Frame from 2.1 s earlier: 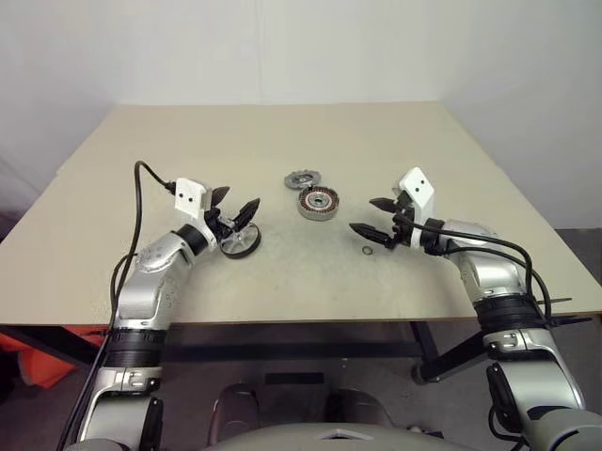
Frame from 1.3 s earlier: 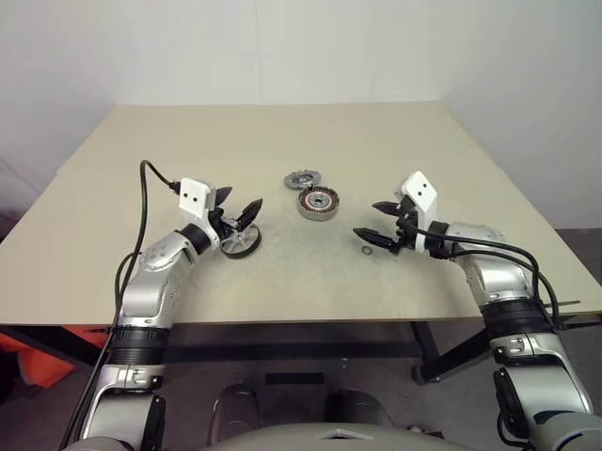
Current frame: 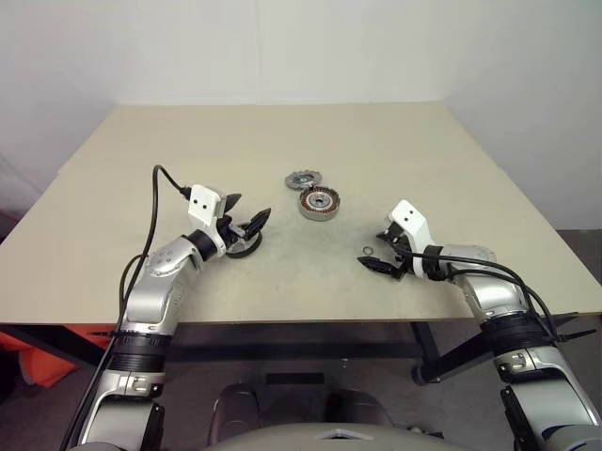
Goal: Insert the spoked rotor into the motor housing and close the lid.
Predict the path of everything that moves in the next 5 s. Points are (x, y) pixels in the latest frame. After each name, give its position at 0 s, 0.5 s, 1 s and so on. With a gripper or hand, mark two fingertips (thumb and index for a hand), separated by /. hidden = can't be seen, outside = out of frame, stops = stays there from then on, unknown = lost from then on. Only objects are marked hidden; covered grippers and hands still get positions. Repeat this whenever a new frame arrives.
small metal ring: (368, 250) (368, 250) (380, 247) (400, 242) (405, 241) (405, 241) hidden hidden (405, 241) (405, 241) hidden
motor housing with copper coils: (319, 203) (319, 203) (319, 203) (319, 203) (319, 203) (319, 203) (319, 203) (320, 203) (326, 202) (339, 207) (339, 230)
grey motor lid: (303, 179) (303, 179) (303, 179) (303, 179) (303, 179) (303, 179) (303, 179) (305, 178) (313, 178) (326, 183) (327, 201)
right gripper: (357, 258)/(376, 236) (362, 253)/(371, 242) (376, 248)/(379, 244) (395, 243)/(399, 239) (387, 237)/(397, 224) (333, 218)/(340, 198) (309, 221)/(318, 196) (313, 216)/(325, 194) (319, 213)/(331, 193) (335, 218)/(347, 199) (337, 242)/(351, 219)
human hand: outside outside outside outside outside (523, 155)/(518, 153) (502, 156)/(494, 154) (515, 157)/(508, 154) (543, 156)/(536, 152) (543, 157)/(536, 154) (524, 162)/(517, 159)

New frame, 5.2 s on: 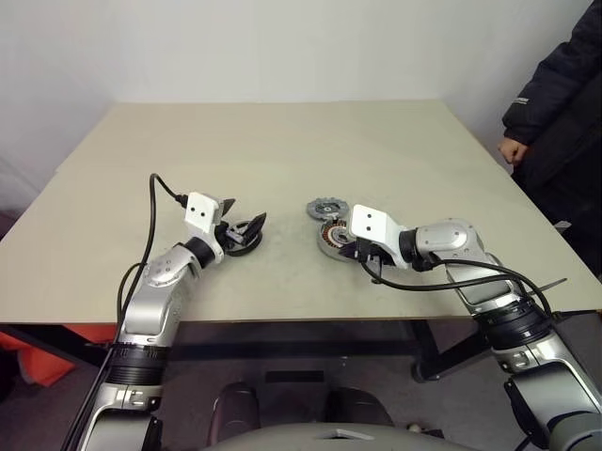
left gripper: (236, 199)/(266, 212) (237, 198)/(267, 212) (238, 199)/(268, 213) (250, 203)/(279, 219) (259, 206)/(287, 225) (259, 207)/(287, 225) (257, 207)/(285, 225) stops
right gripper: (338, 252)/(353, 226) (334, 254)/(350, 229) (335, 252)/(349, 227) (367, 236)/(380, 212) (388, 237)/(401, 213) (386, 232)/(402, 212) (381, 223)/(401, 209) (376, 214)/(399, 206) (380, 216)/(400, 211) (379, 217)/(394, 213) (373, 218)/(382, 213)
human hand: (516, 163)/(509, 162) (505, 164)/(497, 161) (490, 171)/(481, 168) (437, 215)/(428, 215) (387, 216)/(378, 215) (419, 206)/(409, 206) (469, 198)/(458, 199) (518, 191)/(507, 193) (542, 173)/(535, 174) (555, 165)/(550, 163) (562, 166)/(557, 161)

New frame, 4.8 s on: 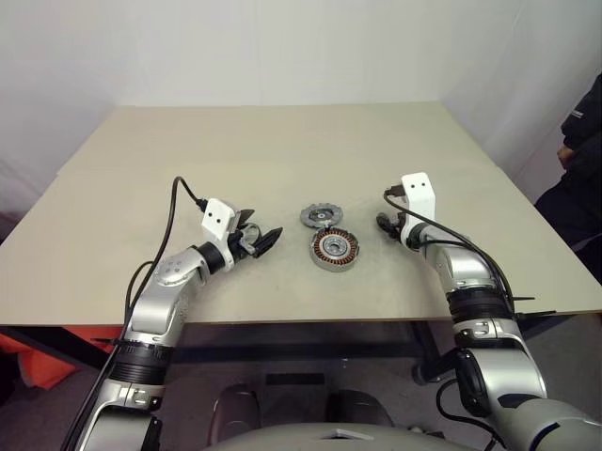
small metal ring: (381, 219) (376, 215) (379, 214) (362, 199) (341, 229) (334, 244) stops
right gripper: (377, 218)/(385, 213) (367, 217)/(378, 212) (373, 221)/(379, 211) (358, 201)/(362, 197) (339, 230)/(343, 225) (331, 245)/(335, 240) (328, 250)/(339, 237) (324, 252)/(344, 228) (325, 247)/(344, 224) (329, 243)/(344, 226) (334, 238)/(337, 235)
human hand: (566, 168)/(562, 163) (555, 162)/(549, 157) (549, 160)/(544, 156) (556, 161)/(551, 158) (557, 162)/(551, 158) (557, 163)/(551, 160) (557, 164)/(552, 161) (556, 165)/(550, 162) (548, 165)/(543, 162) (550, 165)/(544, 162) (555, 167)/(549, 163)

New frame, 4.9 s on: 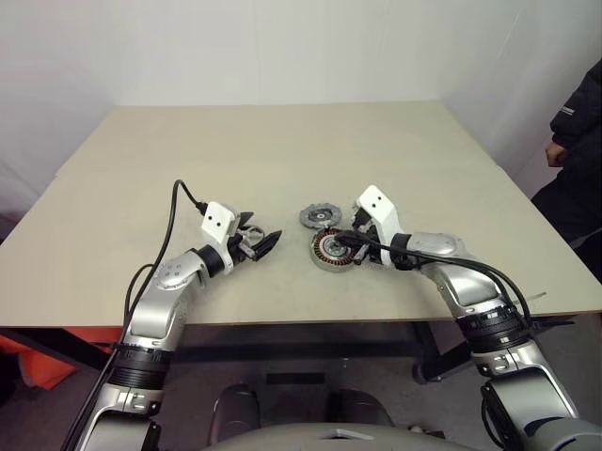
spoked rotor: (245, 241) (245, 241) (245, 241) (245, 241) (245, 241) (245, 241) (245, 241) (245, 241) (247, 240) (249, 239) (266, 225)
left gripper: (254, 212)/(282, 230) (253, 212)/(281, 230) (252, 213)/(281, 230) (252, 213)/(280, 230) (252, 213)/(280, 231) (252, 214)/(280, 231) (252, 214)/(280, 231) (241, 212)/(271, 223) (215, 241)/(239, 230) (232, 232)/(245, 227) (241, 227)/(249, 226)
right gripper: (334, 238)/(337, 234) (334, 241)/(337, 237) (333, 241)/(335, 237) (332, 245)/(334, 241) (334, 238)/(337, 235) (334, 233)/(337, 229) (333, 244)/(336, 241) (332, 228)/(335, 225) stops
human hand: (555, 166)/(549, 163) (554, 167)/(547, 164) (553, 167)/(547, 164) (552, 168)/(545, 165) (553, 166)/(546, 164) (551, 167)/(545, 164) (552, 170)/(546, 167) (552, 168)/(546, 165) (549, 171)/(543, 168) (330, 174)/(317, 173) (293, 193)/(282, 190)

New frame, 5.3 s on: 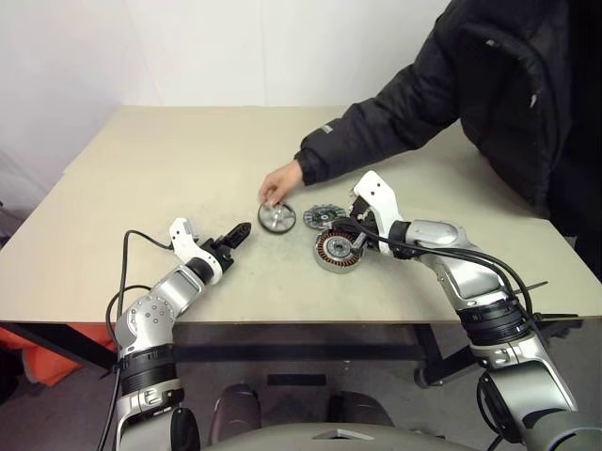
spoked rotor: (277, 217) (273, 213) (275, 210) (276, 210) (279, 211) (280, 211) (281, 212) (287, 202) (319, 222) (341, 239) (343, 242)
left gripper: (246, 225)/(251, 225) (247, 225)/(253, 224) (234, 204)/(266, 212) (261, 207)/(287, 207) (278, 203)/(290, 202) (279, 204)/(284, 204) (270, 212)/(274, 212) (274, 204)/(278, 204) (306, 222)/(310, 220) (328, 237)/(332, 234) (330, 239)/(334, 236)
right gripper: (330, 225)/(333, 221) (330, 225)/(333, 221) (327, 224)/(330, 220) (331, 223)/(334, 219) (332, 222)/(335, 218) (333, 222)/(336, 218) (333, 222)/(336, 218) (347, 218)/(349, 214) (370, 221)/(374, 217) (387, 224)/(391, 220) (387, 223)/(391, 219)
human hand: (271, 204)/(262, 200) (527, 152)/(515, 152) (590, 173)/(583, 171) (588, 179)/(578, 179) (591, 177)/(582, 177) (590, 177)/(582, 176) (576, 191)/(569, 188) (583, 234)/(574, 232) outside outside outside

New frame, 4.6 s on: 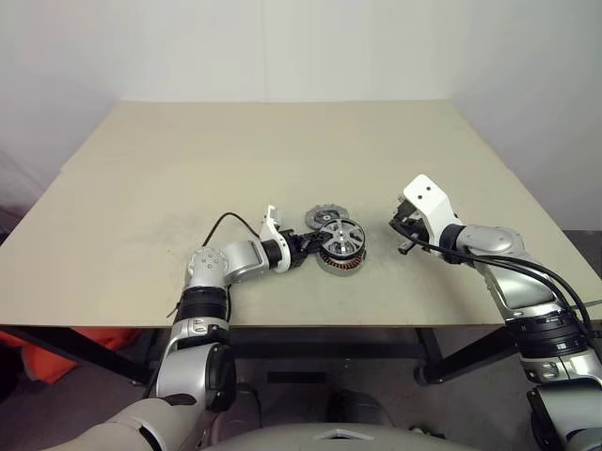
spoked rotor: (341, 240) (343, 242) (343, 243) (342, 248) (340, 250) stops
left gripper: (329, 238)/(333, 235) (330, 240)/(334, 237) (329, 241)/(333, 238) (330, 239)/(334, 236) (325, 236)/(328, 230) (301, 212)/(306, 210) (292, 208)/(296, 207) (290, 208)/(294, 207) stops
right gripper: (388, 224)/(392, 220) (387, 223)/(390, 219) (386, 221)/(390, 218) (385, 220)/(389, 216) (383, 219)/(387, 215) (357, 220)/(359, 216) (342, 242)/(344, 238) (339, 242)/(342, 239) (333, 234)/(336, 230) (329, 257)/(332, 254) (335, 230)/(338, 226)
human hand: outside outside outside outside outside outside outside (537, 171)/(532, 168) (530, 164)/(523, 163) (549, 154)/(543, 151) (549, 153)/(541, 151)

